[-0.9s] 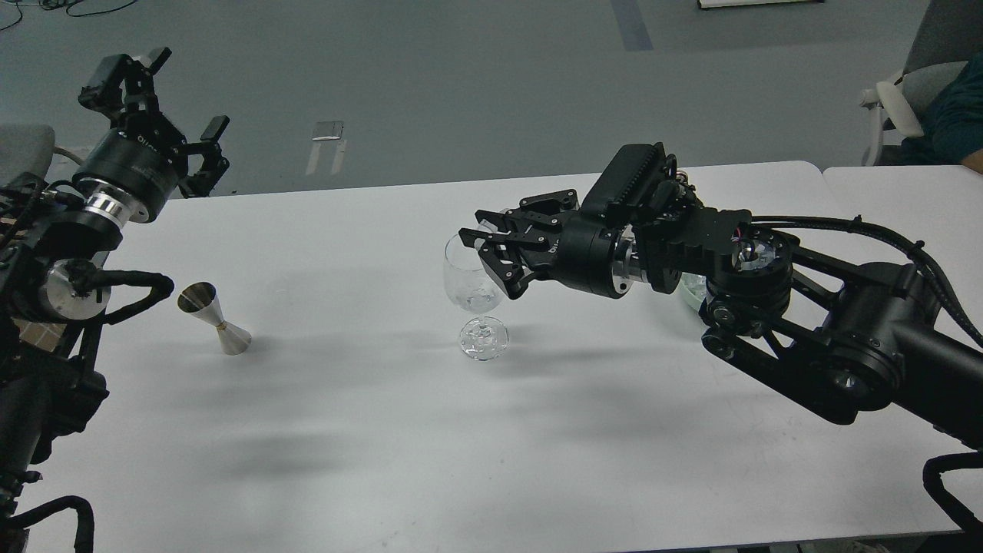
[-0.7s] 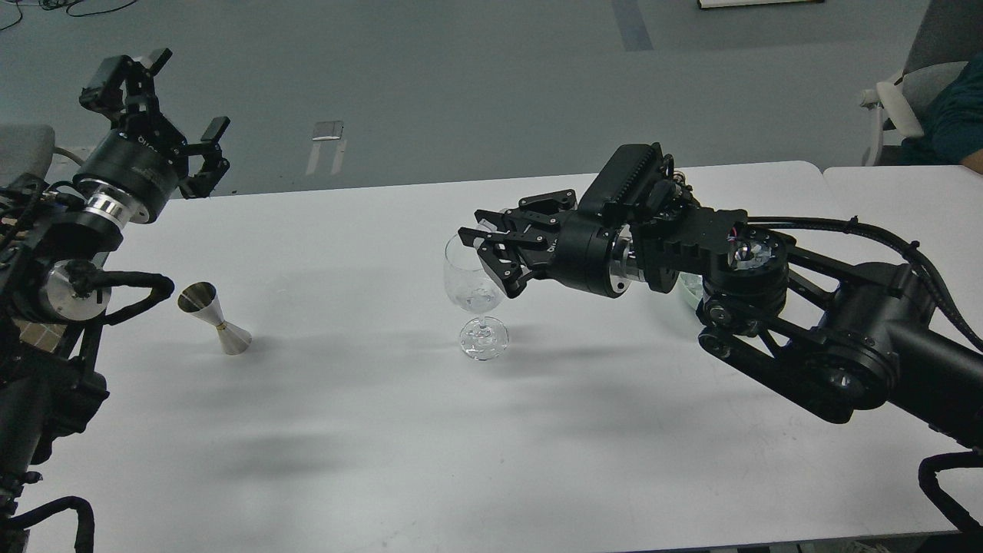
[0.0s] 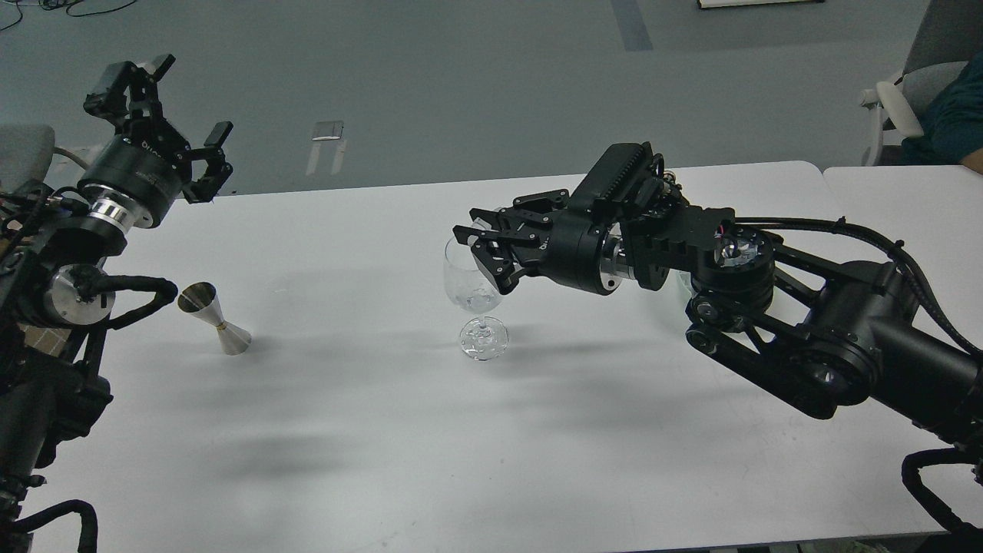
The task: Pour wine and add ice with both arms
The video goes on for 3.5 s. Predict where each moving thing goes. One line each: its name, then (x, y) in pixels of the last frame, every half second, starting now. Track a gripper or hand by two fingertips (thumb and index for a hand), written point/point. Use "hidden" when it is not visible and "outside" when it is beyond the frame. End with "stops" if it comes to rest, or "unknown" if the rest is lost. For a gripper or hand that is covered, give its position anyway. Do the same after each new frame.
clear ice cube: (481, 227) (476, 224) (478, 224) (479, 276) (479, 293) stops
left robot hand: (229, 124)/(170, 57) (227, 123)/(169, 55) (226, 123)/(167, 55) (225, 122)/(166, 54) (219, 104)/(156, 37) (222, 77)/(151, 10) (277, 101)/(217, 33) (329, 134)/(284, 66)
right robot hand: (456, 232)/(472, 214) (452, 229)/(469, 210) (453, 229)/(470, 210) (446, 221)/(473, 193) (478, 117)/(534, 83) outside outside (673, 74)/(711, 5)
robot's left gripper: (164, 57)/(221, 119) (162, 56)/(219, 118) (160, 55)/(217, 118) (159, 54)/(217, 117) (134, 41)/(197, 104) outside/(205, 58) (181, 13)/(247, 75) (282, 70)/(324, 131)
robot's right gripper: (462, 234)/(465, 231) (458, 234)/(464, 228) (453, 241)/(473, 219) (448, 247)/(479, 213) (518, 52)/(576, 40) outside outside/(686, 41) (717, 5)/(678, 71)

